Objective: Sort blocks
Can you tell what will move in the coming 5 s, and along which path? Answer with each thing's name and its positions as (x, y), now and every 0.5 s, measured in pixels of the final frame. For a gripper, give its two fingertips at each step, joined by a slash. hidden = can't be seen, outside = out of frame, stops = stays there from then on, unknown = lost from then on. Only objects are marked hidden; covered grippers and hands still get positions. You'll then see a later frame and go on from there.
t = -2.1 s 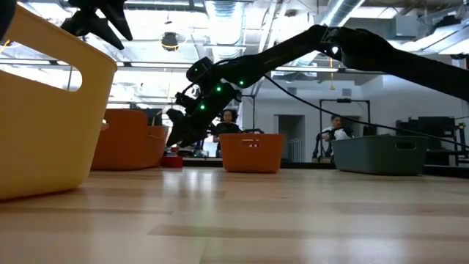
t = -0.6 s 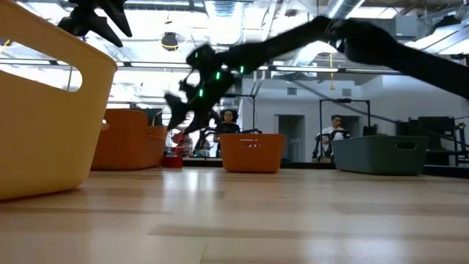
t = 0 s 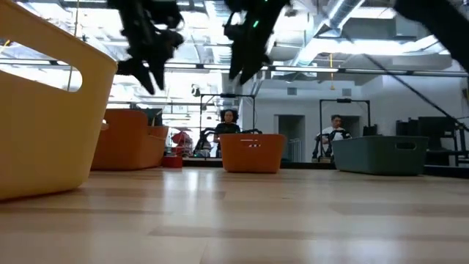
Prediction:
robot's left gripper: (153, 94)/(161, 90) (183, 121)/(189, 120) (173, 137)/(174, 139) (183, 146)/(181, 152) (175, 151)/(172, 157) (175, 153)/(173, 158) (179, 156)/(177, 161) (174, 160)/(173, 162) (170, 155)/(173, 161) stops
robot's right gripper: (230, 81)/(241, 86) (269, 61)/(279, 69) (279, 69)/(288, 79) (279, 62)/(287, 74) (277, 60)/(285, 72) (275, 58)/(284, 70) (275, 58)/(284, 70) (276, 59)/(284, 71) (276, 60)/(284, 71) stops

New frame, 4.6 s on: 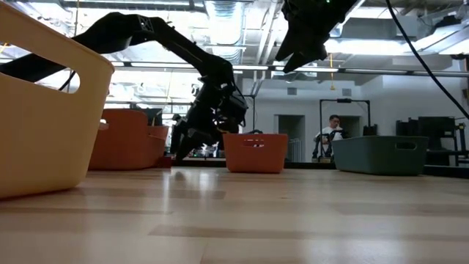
small orange basket: (255, 153) (255, 153) (255, 153) (255, 153) (255, 153) (255, 153) (255, 153) (255, 153) (255, 153) (255, 153) (265, 153)
robot's left gripper: (169, 152)/(174, 159) (170, 152)/(174, 156) (165, 152)/(170, 157) (158, 150)/(162, 155) (159, 150)/(161, 155) (163, 148)/(164, 153) (163, 155)/(165, 159) (159, 150)/(158, 154) (163, 154)/(164, 159) (159, 158)/(159, 163) (168, 163)/(170, 165)

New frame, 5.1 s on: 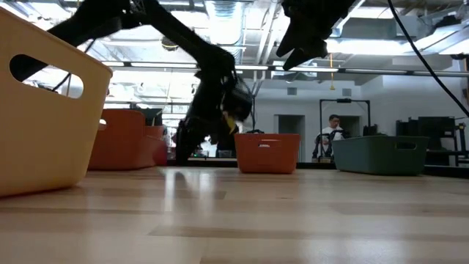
red wedge block: (160, 155) (157, 163) (155, 169) (155, 169) (155, 169) (147, 169) (218, 103) (260, 111) hidden hidden hidden
robot's left gripper: (173, 164)/(175, 165) (174, 138)/(174, 138) (160, 131)/(145, 125) (155, 131)/(135, 128) (166, 162)/(147, 164) (157, 176)/(148, 177) (223, 107)/(223, 105) (265, 111)/(269, 108) (262, 136)/(272, 132) (254, 115)/(263, 108) (213, 58)/(214, 47)
robot's right gripper: (278, 57)/(285, 70) (278, 57)/(285, 70) (278, 57)/(284, 69) (278, 51)/(286, 64) (282, 40)/(290, 55) (291, 37)/(299, 52) (294, 45)/(305, 57) (306, 49)/(320, 59) (310, 44)/(324, 54) (310, 43)/(324, 53) (319, 37)/(328, 58)

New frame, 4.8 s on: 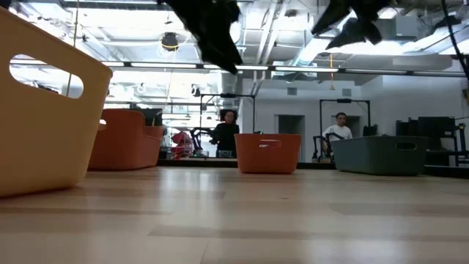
robot's left gripper: (239, 75)/(243, 67) (164, 51)/(163, 37) (134, 66)/(133, 54) (127, 89)/(127, 83) (121, 109)/(121, 109) (122, 109)/(122, 109) (124, 106)/(124, 106) (123, 109)/(123, 109) stops
robot's right gripper: (311, 33)/(324, 48) (332, 60)/(341, 83) (349, 57)/(356, 80) (352, 69)/(360, 89) (350, 84)/(359, 100) (345, 91)/(353, 108) (353, 110)/(357, 123) stops

